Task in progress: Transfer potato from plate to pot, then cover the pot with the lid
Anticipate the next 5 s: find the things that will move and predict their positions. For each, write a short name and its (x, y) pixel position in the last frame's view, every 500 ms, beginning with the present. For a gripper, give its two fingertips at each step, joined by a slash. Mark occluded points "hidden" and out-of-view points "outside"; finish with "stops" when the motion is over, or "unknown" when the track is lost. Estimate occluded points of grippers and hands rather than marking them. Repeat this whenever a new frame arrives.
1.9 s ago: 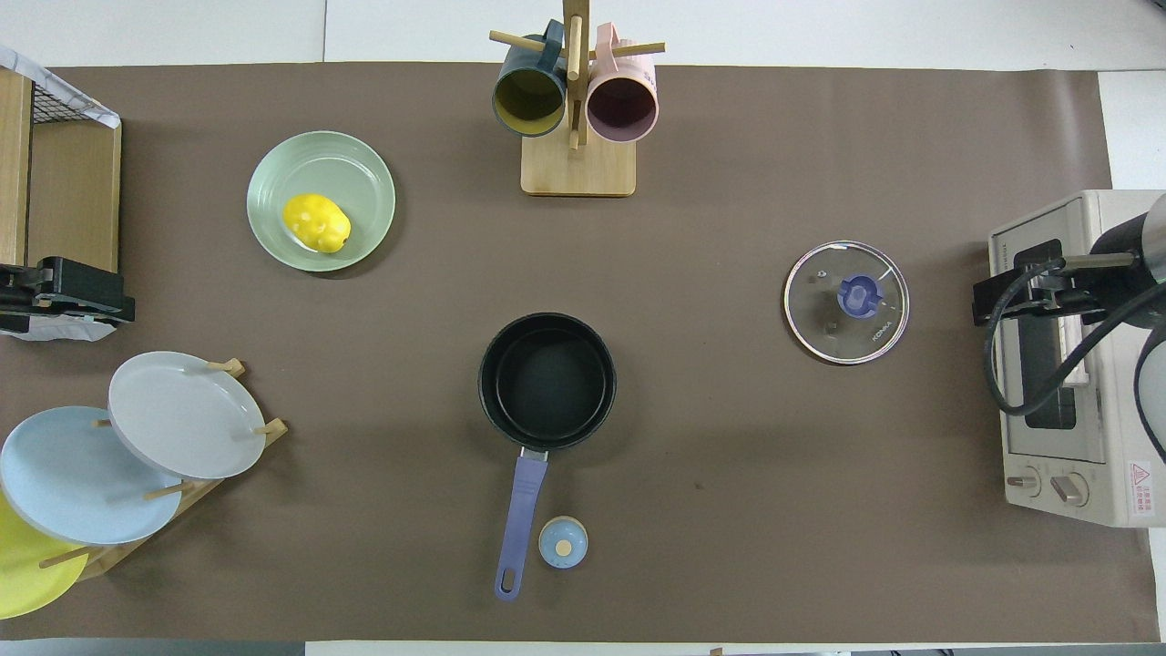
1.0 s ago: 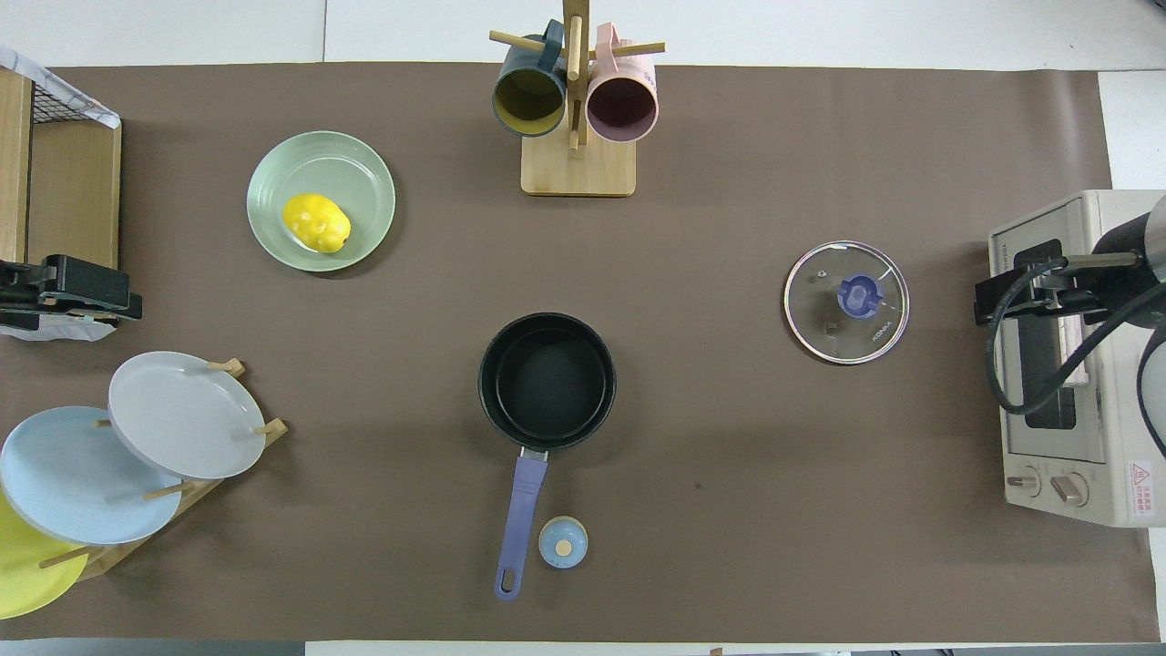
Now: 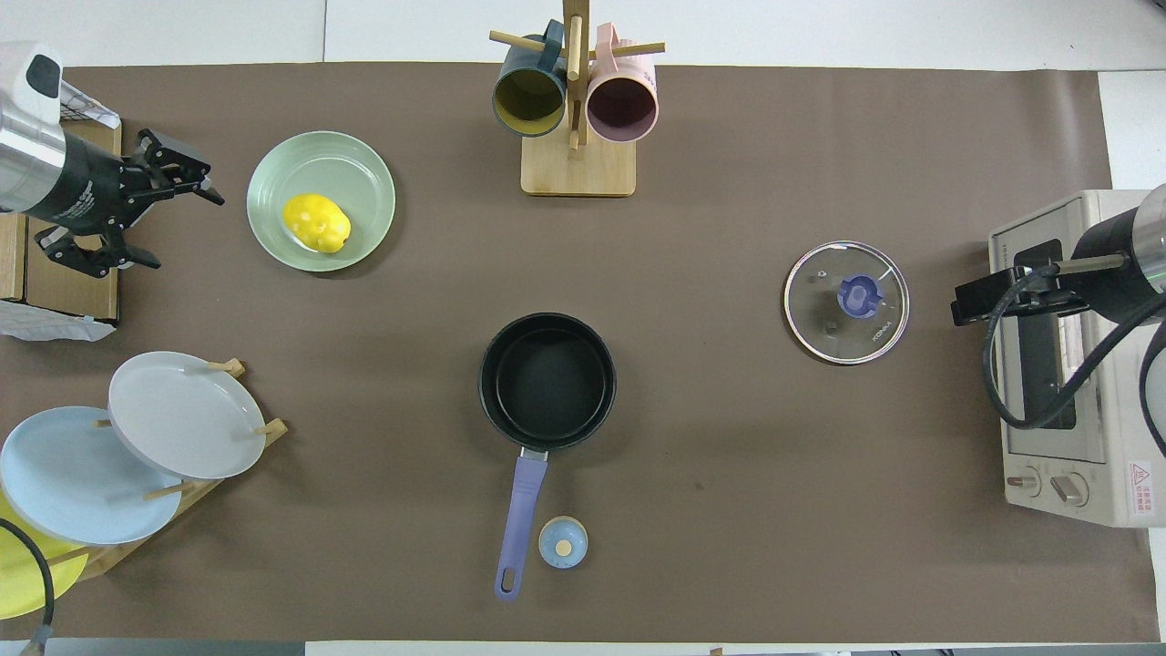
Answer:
yellow potato: (317, 222) (317, 222) (317, 222) (317, 222) (320, 221) (317, 220) (281, 194) (440, 285) (533, 354) (539, 379) (537, 387)
robot's left gripper: (210, 198)/(151, 257) (255, 168)/(214, 229) (302, 168)/(266, 225) (321, 179)/(287, 232) (325, 186)/(293, 234) (320, 193)/(296, 228) (286, 164)/(258, 205) (429, 234)/(393, 279) (549, 324)/(516, 364) (542, 342)/(512, 379) (541, 348)/(510, 384)
robot's right gripper: (1057, 304)/(960, 313) (1010, 270)/(926, 293) (938, 249)/(866, 274) (901, 256)/(838, 289) (889, 257)/(833, 295) (885, 263)/(830, 299) (877, 266)/(824, 299) (879, 270)/(826, 302) (871, 276)/(828, 299) (867, 279)/(831, 299) (845, 274)/(842, 276)

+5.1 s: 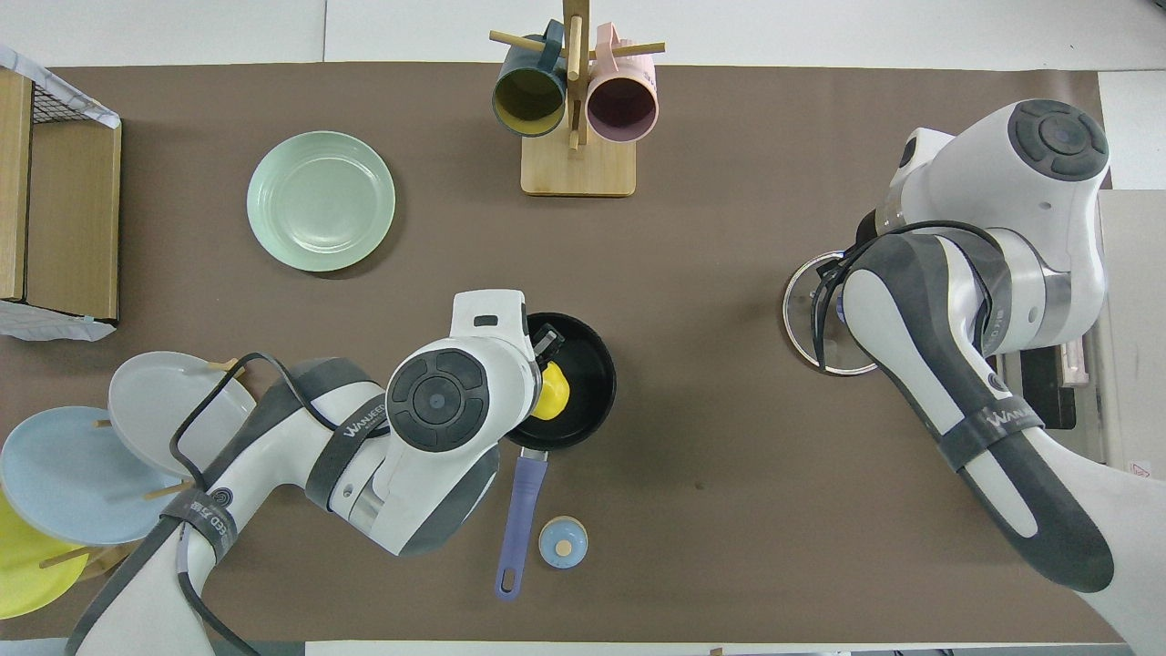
glass lid with blue knob: (843, 313) (843, 313) (843, 313) (843, 313) (846, 312) (850, 308) (842, 299) (737, 310) (602, 356) (536, 383) (537, 384)
robot's left gripper: (543, 352)/(512, 386) (550, 369)/(516, 398) (552, 371)/(515, 402) (544, 346)/(491, 391) (458, 285)/(394, 339) (293, 254)/(214, 302) (150, 254)/(59, 283) (110, 284)/(10, 305) (106, 293)/(2, 310) (118, 285)/(19, 294) (122, 288)/(23, 297)
robot's right gripper: (837, 274)/(836, 274) (830, 273)/(829, 273) (860, 273)/(831, 286) (875, 277)/(819, 307) (891, 287)/(836, 316) (880, 294)/(842, 315) (887, 278)/(846, 301) (778, 293)/(725, 312) (628, 350)/(572, 358) (563, 384)/(510, 389) (563, 385)/(512, 391)

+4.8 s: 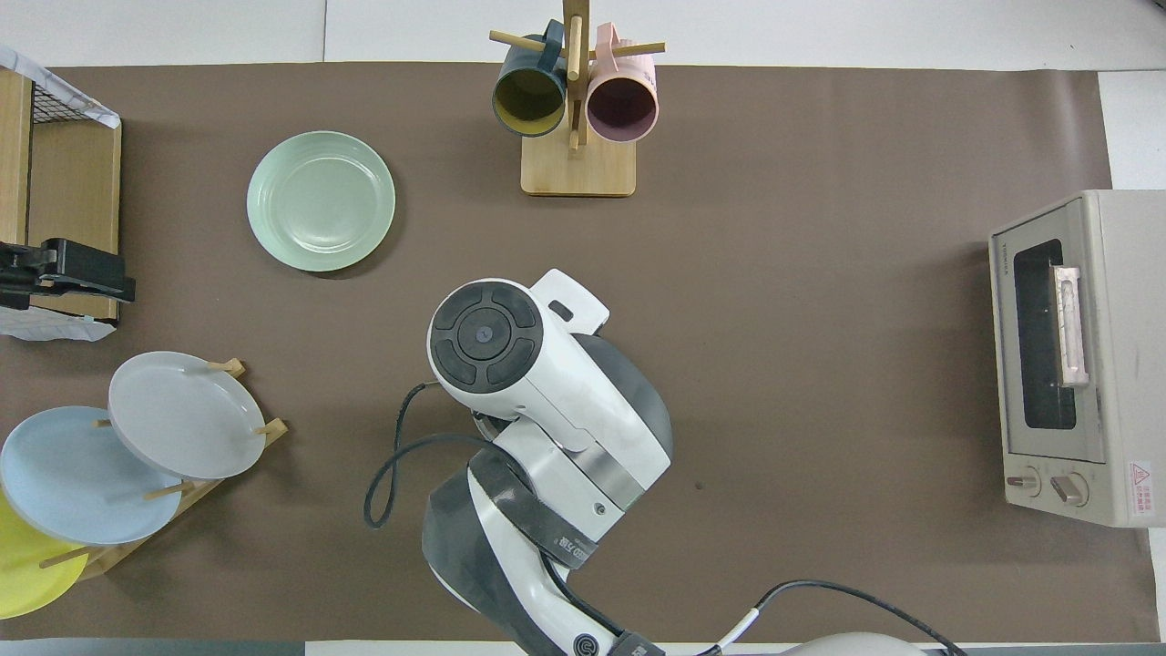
robot's right gripper: (564, 384)/(513, 389) (566, 386)/(516, 391) (566, 383)/(516, 388) (565, 380)/(515, 385) (570, 378)/(520, 384) (572, 375)/(517, 383) (631, 329)/(552, 332) (824, 307)/(731, 312) (970, 286)/(874, 296) (1056, 298)/(953, 306) (1090, 294)/(989, 299)

